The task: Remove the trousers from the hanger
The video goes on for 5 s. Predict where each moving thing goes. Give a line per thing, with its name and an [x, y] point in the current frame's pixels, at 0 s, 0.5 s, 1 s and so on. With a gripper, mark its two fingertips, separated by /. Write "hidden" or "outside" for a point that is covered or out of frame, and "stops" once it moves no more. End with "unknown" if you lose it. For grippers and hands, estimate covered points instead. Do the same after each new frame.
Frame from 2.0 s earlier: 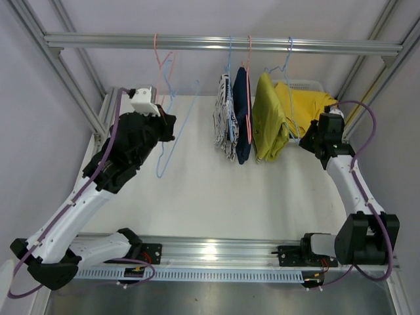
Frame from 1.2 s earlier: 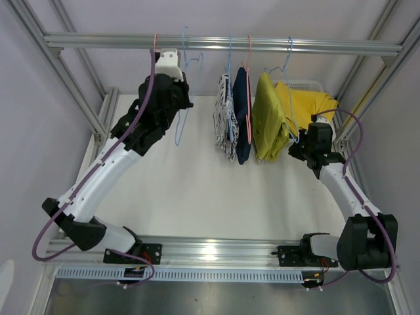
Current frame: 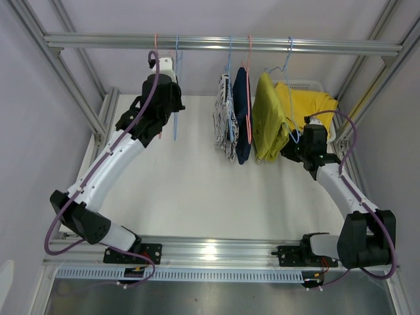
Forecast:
light blue wire hanger: [230, 92] [230, 92] [230, 92] [230, 92] [230, 92] [230, 92] [230, 92] [229, 91] [228, 91] [227, 93] [222, 78]
black and white newspaper-print trousers: [226, 118] [226, 118] [226, 118] [226, 118] [226, 118] [226, 118] [226, 117] [226, 113] [226, 116] [224, 120] [221, 109]
robot's left gripper: [175, 95]/[179, 95] [164, 107]/[179, 106] [175, 96]/[193, 97] [216, 101]/[229, 101] [230, 94]/[240, 94] [237, 97]/[241, 96] [240, 97]/[243, 95] [243, 102]/[244, 101] [244, 101]/[244, 101] [243, 100]/[243, 100] [238, 88]/[238, 88]
robot's right gripper: [281, 150]/[286, 151] [276, 149]/[285, 152] [274, 149]/[284, 152] [273, 149]/[284, 153] [272, 149]/[284, 153] [272, 150]/[284, 154] [271, 151]/[283, 154] [271, 151]/[283, 155] [270, 152]/[283, 156] stops

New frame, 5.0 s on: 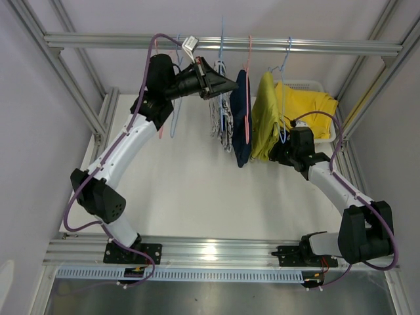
light blue wire hanger: [221, 77] [215, 86] [204, 108] [196, 136] [196, 147] [184, 145] [172, 142] [164, 141] [163, 141] stops
black and white newspaper-print trousers: [221, 108] [216, 112] [208, 126] [202, 151] [205, 163] [196, 159] [188, 156] [181, 154] [179, 154] [177, 155] [176, 155]
robot's left gripper: [237, 85]/[237, 85] [232, 92]/[232, 92] [217, 118]/[217, 118] [205, 144]/[205, 144] [203, 152]/[203, 152] [193, 149]/[193, 149] [174, 144]/[174, 144] [168, 144]/[168, 144] stops
robot's right gripper: [270, 155]/[283, 158] [270, 156]/[283, 159] [275, 153]/[290, 156] [284, 138]/[301, 141] [228, 165]/[250, 156] [217, 176]/[239, 167] [193, 177]/[213, 167] [182, 172]/[201, 161] [185, 166]/[203, 155] [188, 155]/[206, 145] [187, 152]/[205, 142]

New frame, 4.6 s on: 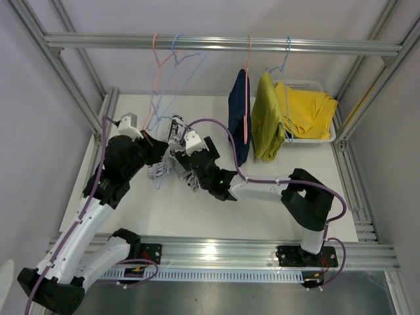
light blue wire hanger: [161, 141] [161, 141] [161, 141] [161, 141] [161, 141] [162, 140] [165, 139] [168, 137] [172, 136] [177, 134] [180, 133]
black and white newspaper-print trousers: [176, 155] [175, 156] [175, 156] [173, 156] [172, 155] [173, 154] [180, 152] [184, 151] [190, 147] [200, 140] [205, 135]
robot's right gripper: [188, 152]/[207, 143] [184, 154]/[202, 144] [178, 159]/[196, 148] [175, 155]/[193, 145] [179, 150]/[189, 145] [183, 147]/[185, 146] [187, 140]/[189, 139] [189, 136]/[190, 135] [191, 130]/[192, 129] [199, 121]/[200, 120] [208, 117]/[209, 116]

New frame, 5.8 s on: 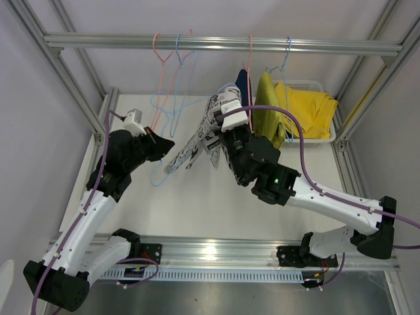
light blue wire hanger: [183, 133] [183, 133] [182, 134] [175, 141] [174, 142] [175, 143] [177, 143] [179, 143] [181, 144] stops
black and white newspaper-print trousers: [211, 131] [218, 121] [231, 114] [274, 121] [304, 122] [342, 132] [338, 137] [318, 133] [311, 137] [306, 134] [304, 126]
pink wire hanger: [167, 81] [168, 81] [169, 81] [168, 81] [171, 82] [171, 83] [173, 83] [175, 84] stops
robot's left gripper: [173, 143]/[173, 143] [173, 143]/[173, 143] [174, 143]/[174, 143] [175, 147]/[175, 147] [174, 147]/[174, 147] [174, 148]/[174, 148] [177, 149]/[177, 149] [178, 150]/[178, 150] [179, 150]/[179, 150] stops
robot's right gripper: [229, 109]/[230, 108] [241, 91]/[243, 91] [256, 83]/[258, 83] [289, 74]/[291, 74] [338, 78]/[341, 78] [404, 91]/[407, 92] [381, 97]/[383, 98] [352, 107]/[353, 108] [341, 111]/[342, 111] [327, 105]/[328, 106] [310, 93]/[311, 93]

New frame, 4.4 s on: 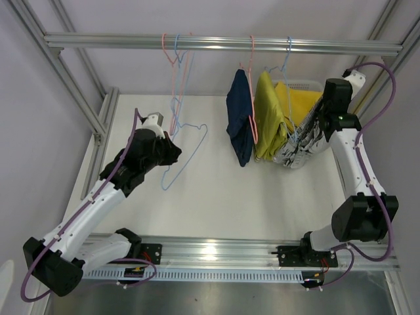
light blue wire hanger: [182, 85] [182, 85] [183, 85] [184, 85] [184, 85] [185, 85] [186, 85] [187, 85] [189, 85] stops
black and white newspaper-print trousers: [306, 136] [305, 130] [302, 114] [300, 111] [300, 109] [300, 110] [299, 111] stops
pink wire hanger: [177, 84] [177, 84] [178, 84] [179, 84] [181, 85] [182, 85] [184, 85] [186, 85] [187, 85] stops
robot's right gripper: [330, 107]/[331, 107] [313, 96]/[314, 97] [306, 81]/[307, 82] [303, 84]/[303, 84] [298, 76]/[311, 85] [304, 66]/[317, 76] [287, 83]/[301, 91] [279, 93]/[294, 101] [290, 79]/[305, 88] [286, 91]/[301, 98] [281, 97]/[297, 104]

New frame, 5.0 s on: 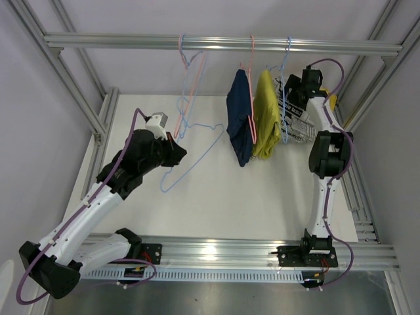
light blue wire hanger: [191, 85] [193, 85] [194, 85] [194, 85] [195, 85] [195, 85] [195, 85] [196, 85] [198, 85] [208, 89] [208, 86]
pink wire hanger: [189, 85] [191, 85] [192, 85] [192, 85] [193, 85] [194, 85] [194, 85] [195, 85] [196, 85] [203, 88] [204, 86]
robot's right gripper: [281, 97]/[297, 104] [289, 89]/[306, 97] [284, 116]/[300, 124] [287, 100]/[304, 110] [295, 91]/[312, 101] [295, 105]/[311, 114] [293, 101]/[309, 109] [288, 117]/[292, 119] [284, 111]/[298, 118] [301, 131]/[301, 131] [282, 153]/[295, 159]

